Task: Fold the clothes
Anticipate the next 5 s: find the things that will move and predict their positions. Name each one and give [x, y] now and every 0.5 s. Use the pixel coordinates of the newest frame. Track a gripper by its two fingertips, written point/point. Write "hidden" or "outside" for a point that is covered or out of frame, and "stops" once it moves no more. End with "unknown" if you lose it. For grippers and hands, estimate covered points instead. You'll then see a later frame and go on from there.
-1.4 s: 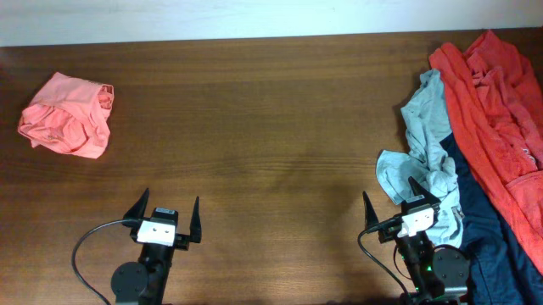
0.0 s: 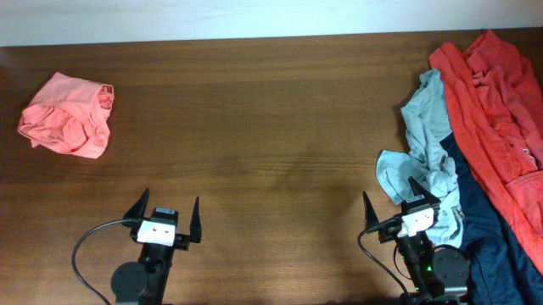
light blue t-shirt: [427, 165] [427, 165] [427, 165] [427, 165] [427, 165] [427, 165] [427, 165] [427, 165] [427, 165] [427, 165] [412, 145]
robot's left gripper: [149, 190]/[195, 198] [149, 190]/[195, 198] [149, 190]/[195, 198] [149, 190]/[195, 198] [148, 190]/[195, 198] [128, 187]/[179, 188] [122, 170]/[174, 173] [137, 65]/[186, 77] [172, 78]/[212, 91] [170, 84]/[209, 95] [172, 82]/[180, 84]
robot's right gripper: [366, 192]/[409, 178] [366, 192]/[409, 178] [366, 192]/[409, 178] [366, 192]/[409, 178] [368, 191]/[412, 178] [379, 186]/[427, 174] [417, 131]/[478, 123] [463, 121]/[516, 130] [442, 150]/[463, 164] [449, 178]/[458, 184] [427, 136]/[427, 136]

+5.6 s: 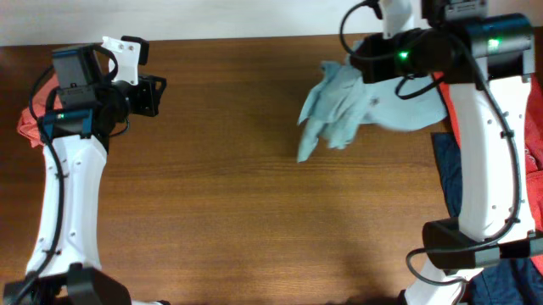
light blue t-shirt: [363, 102] [344, 111] [326, 120] [307, 129] [307, 129] [307, 129] [307, 129] [306, 127] [301, 121] [292, 118] [283, 114]
robot's left gripper: [157, 81]/[165, 82] [146, 78]/[156, 81] [150, 80]/[159, 82] [233, 113]/[240, 115] [278, 117]/[284, 122] [280, 121]/[291, 130] [281, 122]/[292, 132] [286, 129]/[286, 129] [224, 60]/[224, 60] [199, 36]/[199, 36] [194, 28]/[194, 28]
robot's right gripper: [350, 60]/[350, 60] [306, 51]/[307, 51] [353, 54]/[384, 60] [408, 71]/[443, 81] [406, 76]/[442, 86] [407, 76]/[442, 86] [407, 77]/[443, 86] [407, 77]/[444, 86] [407, 77]/[444, 86] [372, 87]/[401, 90] [288, 142]/[312, 133]

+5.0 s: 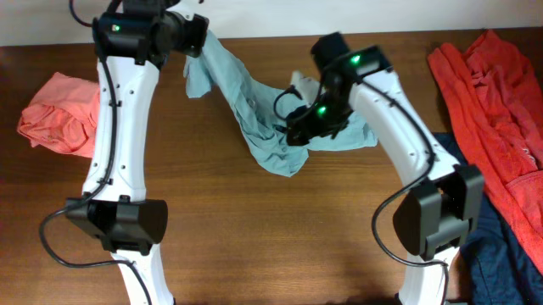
light blue t-shirt: [283, 114] [276, 112] [276, 112] [276, 112] [276, 99] [293, 62] [296, 68] [259, 91] [262, 115] [271, 112] [261, 140]
robot's left gripper: [194, 28]/[194, 28] [187, 27]/[187, 27] [187, 27]/[187, 27] [187, 27]/[187, 27] outside outside outside outside outside [175, 10]/[175, 10] [173, 16]/[173, 16]
robot's right gripper: [288, 142]/[312, 133] [255, 145]/[270, 131] [257, 146]/[270, 134] [259, 142]/[260, 142] [295, 99]/[295, 99] [406, 27]/[406, 27] [441, 21]/[442, 21] [455, 36]/[456, 36] [446, 38]/[446, 38] [400, 41]/[400, 41] [400, 51]/[426, 53]

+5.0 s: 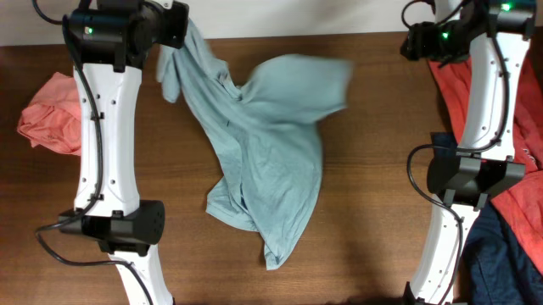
light blue t-shirt: [261, 140] [249, 148] [245, 146] [244, 150] [244, 153] [244, 153] [244, 153] [244, 153] [244, 152] [242, 151] [234, 145]
robot's left gripper: [173, 16]/[173, 16] [169, 10]/[169, 10] [145, 9]/[145, 9] [131, 3]/[171, 12] [230, 23]/[259, 43] [270, 63]/[291, 70] [262, 82]/[282, 82] [266, 82]/[284, 80] [277, 83]/[277, 83] [239, 38]/[239, 38] [208, 27]/[208, 27]
robot's right gripper: [400, 51]/[426, 53] [363, 68]/[390, 70] [289, 94]/[316, 87] [302, 89]/[332, 84] [355, 64]/[394, 63] [364, 62]/[403, 62] [364, 62]/[403, 62] [364, 62]/[403, 62] [364, 62]/[403, 62] [353, 64]/[385, 63] [308, 146]/[336, 140]

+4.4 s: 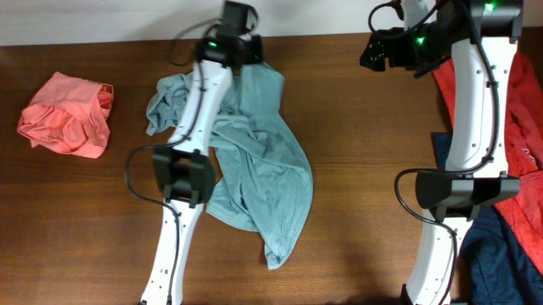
light blue t-shirt: [243, 152] [235, 146] [227, 141] [222, 138] [221, 140] [221, 140] [221, 139] [231, 117] [219, 131] [208, 144] [250, 178]
robot's left gripper: [252, 49]/[252, 49] [214, 28]/[214, 28] [189, 14]/[189, 14] [166, 10]/[166, 10] [169, 17]/[169, 17] [169, 19]/[169, 19] [170, 23]/[170, 23] outside outside outside outside
robot's right gripper: [359, 62]/[394, 62] [311, 120]/[341, 115] [280, 199]/[305, 188] [276, 225]/[297, 221] [272, 225]/[298, 222] [271, 234]/[288, 232] [286, 221]/[287, 221] [365, 105]/[365, 105] [469, 63]/[469, 63] [534, 116]/[535, 116] outside

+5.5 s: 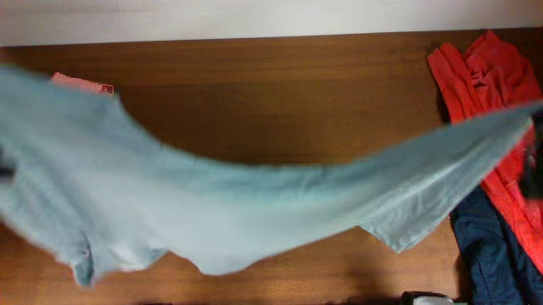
light blue t-shirt: [208, 186] [270, 141] [273, 128] [271, 134] [271, 144] [268, 148] stops
robot's left gripper: outside outside outside [177, 16]/[177, 16] [175, 52]/[175, 52] [154, 77]/[154, 77] [144, 95]/[180, 97] [131, 78]/[172, 78] [111, 61]/[161, 55] [133, 166]/[176, 149] [162, 221]/[180, 208]
robot's right gripper: [531, 100]/[532, 100] [445, 51]/[446, 51] [415, 45]/[415, 45] [400, 59]/[400, 59] [417, 86]/[418, 86] [408, 115]/[408, 115] [391, 114]/[423, 120] [400, 84]/[438, 93] [432, 124]/[484, 138] [397, 182]/[437, 203] [394, 179]/[433, 199]

